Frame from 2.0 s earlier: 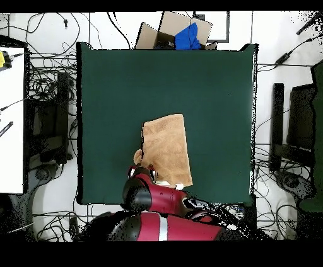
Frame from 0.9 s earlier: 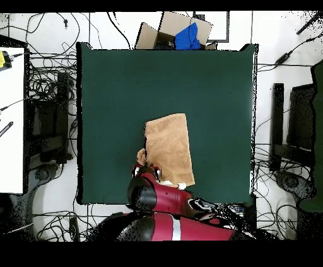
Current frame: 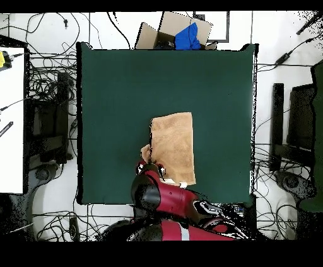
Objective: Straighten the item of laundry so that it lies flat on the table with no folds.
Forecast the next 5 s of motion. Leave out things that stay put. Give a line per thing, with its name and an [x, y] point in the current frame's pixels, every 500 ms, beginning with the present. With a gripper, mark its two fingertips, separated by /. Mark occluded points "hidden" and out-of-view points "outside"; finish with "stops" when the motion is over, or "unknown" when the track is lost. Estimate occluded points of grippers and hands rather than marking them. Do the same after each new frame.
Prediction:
tan towel: [171, 148] [176, 147] [181, 145] stops
gripper: [151, 160]/[152, 160] [156, 159]/[156, 159] [162, 155]/[162, 155] [165, 153]/[165, 153] [165, 153]/[165, 153] [164, 152]/[164, 152] [164, 152]/[164, 152] [163, 152]/[164, 152] [161, 152]/[164, 152] stops

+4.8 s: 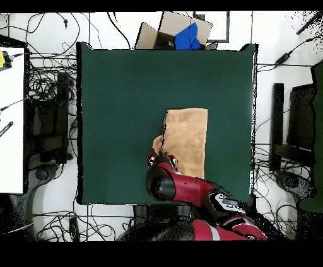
gripper: [162, 152]/[162, 152] [155, 151]/[165, 151] [157, 149]/[166, 149] [158, 146]/[168, 147] [162, 137]/[172, 137] [164, 131]/[174, 132] [164, 129]/[173, 130] [160, 131]/[169, 131] [159, 132]/[168, 132] [157, 136]/[167, 137] [152, 139]/[162, 139]

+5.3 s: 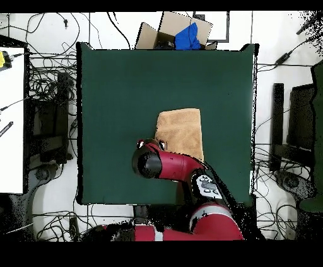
gripper: [149, 141]/[158, 141] [150, 133]/[160, 133] [156, 124]/[166, 124] [162, 115]/[171, 116] [163, 114]/[172, 115] [161, 114]/[170, 115] [152, 111]/[162, 112] [150, 110]/[159, 110] [150, 110]/[159, 110] [153, 113]/[163, 114] [158, 115]/[167, 116]

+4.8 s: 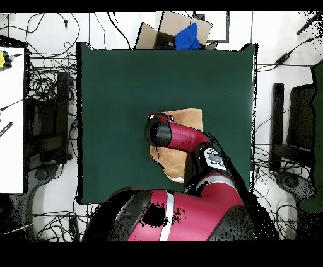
tan towel: [179, 145] [179, 145] [179, 145] [179, 145] [179, 145] [178, 145] [178, 145] [179, 145] [183, 146] [194, 149] [197, 150]
gripper: [158, 115]/[167, 116] [158, 115]/[167, 116] [158, 115]/[167, 116] [158, 115]/[167, 115] [159, 114]/[167, 115] [164, 115]/[164, 115] [164, 115]/[164, 115] [164, 115]/[164, 115] [177, 115]/[177, 115] [198, 118]/[198, 118] [201, 118]/[201, 118]

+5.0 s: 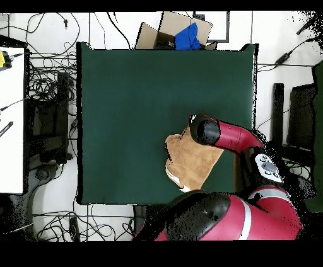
gripper: [201, 118]/[201, 118] [200, 118]/[200, 118] [200, 117]/[200, 117] [198, 115]/[198, 115] [198, 113]/[199, 113] [199, 113]/[199, 113] [200, 112]/[200, 112] [198, 107]/[200, 107] [191, 98]/[200, 98] [188, 98]/[197, 98] [179, 107]/[188, 107]

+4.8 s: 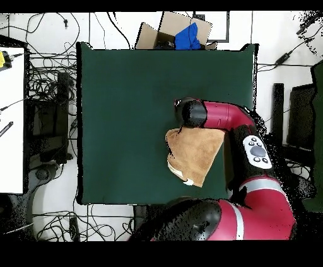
gripper: [183, 103]/[193, 103] [172, 114]/[181, 112] [166, 122]/[175, 121] [165, 130]/[175, 128] [166, 133]/[176, 132] [163, 136]/[172, 134] [159, 137]/[169, 135] [161, 139]/[170, 138] [161, 138]/[171, 137] [167, 138]/[168, 138] [168, 138]/[168, 138]

